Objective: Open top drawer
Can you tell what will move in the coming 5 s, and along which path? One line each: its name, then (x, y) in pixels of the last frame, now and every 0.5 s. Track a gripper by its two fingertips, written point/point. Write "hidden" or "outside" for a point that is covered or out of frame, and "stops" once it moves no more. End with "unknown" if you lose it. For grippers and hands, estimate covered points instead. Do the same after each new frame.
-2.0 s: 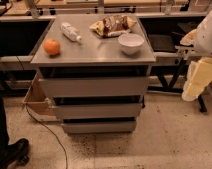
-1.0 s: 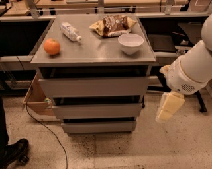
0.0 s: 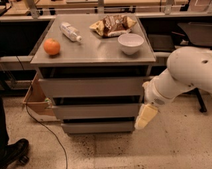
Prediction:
gray drawer: (94, 83) (94, 83) (94, 83) (94, 83) (94, 83) (94, 83) (94, 83) (94, 83) (94, 84) (94, 86) (94, 89)
robot gripper with yellow fingers: (137, 127)/(143, 85) (129, 123)/(135, 85) (124, 117)/(130, 81) (120, 110)/(126, 76) (119, 106)/(124, 73) (119, 104)/(122, 74) (117, 99)/(121, 75) (117, 93)/(120, 75) (117, 90)/(120, 77) (116, 92)/(118, 83) (117, 96)/(118, 88)

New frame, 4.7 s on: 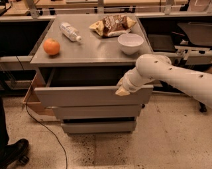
gray drawer: (94, 87) (94, 90) (94, 92) (94, 93) (93, 94) (93, 94) (93, 94) (93, 94) (93, 94) stops
robot gripper with yellow fingers: (116, 93)/(117, 85) (117, 97)/(118, 90) (118, 102)/(119, 95) (119, 105)/(120, 92) (120, 108)/(122, 89) (124, 105)/(127, 78) (124, 98)/(126, 80) (122, 92)/(123, 85) (121, 92)/(122, 89) (121, 95)/(122, 92) (120, 98)/(121, 96)

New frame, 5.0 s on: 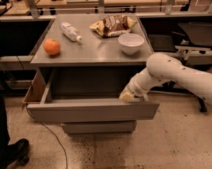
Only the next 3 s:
gray drawer: (93, 96) (93, 99) (93, 103) (93, 105) (93, 108) stops
robot gripper with yellow fingers: (120, 98)/(121, 96) (123, 104)/(123, 102) (125, 111)/(126, 109) (127, 116)/(127, 114) (129, 121)/(129, 119) (133, 118)/(133, 115) (137, 108)/(137, 106)

